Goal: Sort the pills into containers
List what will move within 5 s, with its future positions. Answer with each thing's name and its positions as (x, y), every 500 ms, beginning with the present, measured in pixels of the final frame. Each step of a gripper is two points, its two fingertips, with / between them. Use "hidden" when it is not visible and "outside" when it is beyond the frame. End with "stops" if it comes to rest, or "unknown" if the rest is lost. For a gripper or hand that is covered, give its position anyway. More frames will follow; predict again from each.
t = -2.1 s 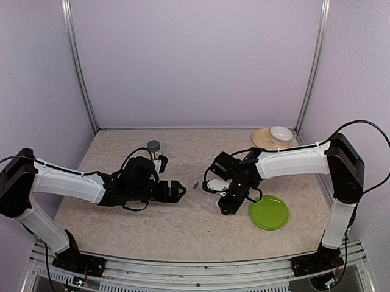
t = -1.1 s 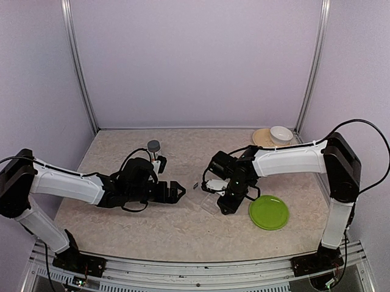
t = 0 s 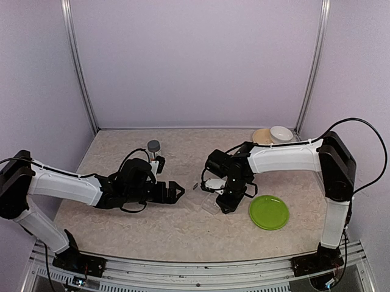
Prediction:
white pill bottle: hidden hidden hidden hidden (223, 199) (229, 188) (242, 171) (249, 164) (250, 163) (250, 163) (247, 166)
robot's left gripper: (164, 189)/(184, 191) (164, 189)/(183, 190) (164, 189)/(183, 190) (164, 189)/(183, 190) (163, 189)/(183, 190) (158, 189)/(179, 190) (156, 191)/(175, 192) (156, 189)/(170, 191) (158, 190)/(168, 192) (160, 192)/(166, 193) (162, 190)/(167, 191)
robot's right gripper: (224, 212)/(228, 206) (223, 211)/(227, 205) (221, 210)/(225, 204) (220, 206)/(225, 200) (220, 206)/(225, 199) (223, 196)/(227, 189) (238, 175)/(244, 168) (242, 168)/(248, 161) (242, 168)/(249, 161) (242, 168)/(249, 161) (238, 175)/(243, 167)

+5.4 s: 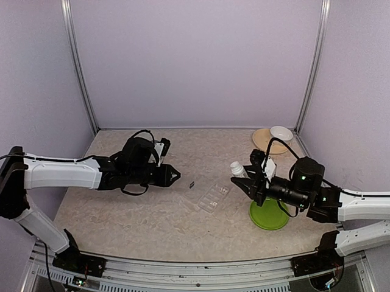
white pill bottle: (240, 172) (224, 179) (220, 178) (220, 178) (218, 178) (218, 179) (219, 182) (220, 185) (219, 187) (217, 188) (214, 179)
white bottle cap: hidden (202, 169) (207, 170) (209, 170) (210, 170) (211, 172) (211, 174) (213, 177) (212, 181) (211, 181) (208, 172)
robot's left gripper: (174, 175)/(179, 175) (197, 169)/(201, 170) (205, 172)/(208, 172) (206, 170)/(209, 170) (208, 171)/(211, 171) (209, 171)/(212, 171) (210, 174)/(213, 174) (212, 177)/(215, 178) (211, 179)/(212, 183) (201, 172)/(207, 185) (198, 166)/(210, 173)
robot's right gripper: (232, 178)/(237, 170) (216, 185)/(221, 175) (213, 184)/(219, 174) (212, 183)/(217, 174) (211, 185)/(216, 176) (212, 184)/(217, 175) (212, 185)/(218, 176) (213, 191)/(219, 181) (212, 198)/(215, 188) (211, 199)/(214, 189) (205, 187)/(210, 178)

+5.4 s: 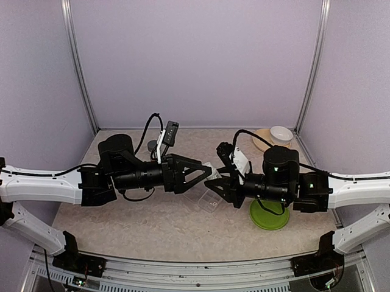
white pill bottle: (213, 174) (211, 175) (206, 178) (207, 177) (212, 171) (204, 180) (205, 180) (210, 175) (212, 175) (209, 178) (202, 183)
white bottle cap: (207, 167) (206, 168) (201, 171) (201, 170) (207, 164) (199, 173) (200, 174) (206, 168) (207, 168) (204, 171) (196, 178)
robot's right gripper: (206, 182)/(211, 174) (204, 182)/(209, 174) (199, 187)/(203, 179) (202, 184)/(206, 176) (205, 180)/(210, 172) (197, 189)/(201, 181) (198, 192)/(201, 183) (204, 184)/(208, 176) (205, 183)/(210, 175) (203, 186)/(207, 178) (197, 192)/(200, 183)

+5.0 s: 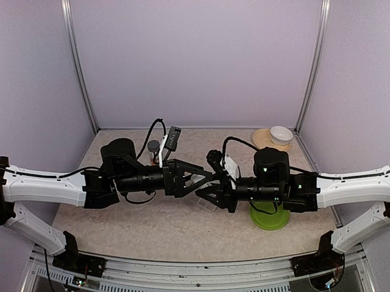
white pill bottle: (202, 183) (212, 179) (215, 179) (216, 180) (215, 180) (217, 182) (217, 183) (202, 181) (168, 179) (150, 177) (141, 174)
white bottle cap: (196, 178) (206, 174) (209, 173) (210, 174) (210, 174) (212, 176) (213, 176) (198, 174) (165, 173) hidden hidden
robot's left gripper: (205, 171)/(212, 177) (197, 167)/(209, 167) (202, 169)/(213, 167) (207, 171)/(214, 170) (209, 173)/(213, 172) (213, 174)/(216, 175) (213, 174)/(216, 175) (198, 172)/(202, 172) (162, 171)/(168, 171) (145, 170)/(150, 170) (138, 168)/(143, 168)
robot's right gripper: (197, 192)/(200, 183) (205, 186)/(209, 177) (208, 186)/(213, 177) (208, 186)/(213, 178) (208, 187)/(213, 179) (212, 190)/(215, 182) (211, 194)/(216, 179) (212, 193)/(224, 169) (215, 187)/(233, 166) (216, 185)/(235, 164) (219, 181)/(239, 162)

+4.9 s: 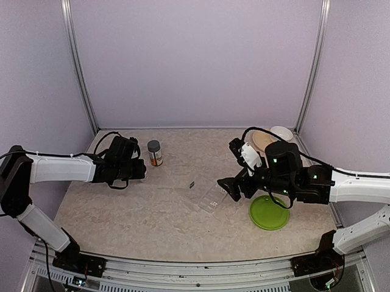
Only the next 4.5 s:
white pill bottle: (142, 175) (135, 173) (130, 171) (128, 170) (127, 168) (127, 168) (127, 168) (127, 168) hidden hidden
robot's left gripper: (139, 169)/(144, 168) (132, 167)/(137, 166) (128, 166)/(133, 165) (123, 164)/(128, 163) (124, 164)/(129, 162) (124, 163)/(129, 162) (118, 159)/(133, 154) (122, 155)/(142, 148) (147, 172)/(168, 169) (162, 179)/(181, 176)
robot's right gripper: (219, 181)/(238, 162) (221, 181)/(241, 162) (222, 180)/(242, 162) (222, 180)/(242, 163) (223, 183)/(243, 165) (223, 184)/(243, 167) (225, 183)/(244, 166) (228, 180)/(247, 167) (227, 182)/(244, 174) (221, 187)/(237, 182)

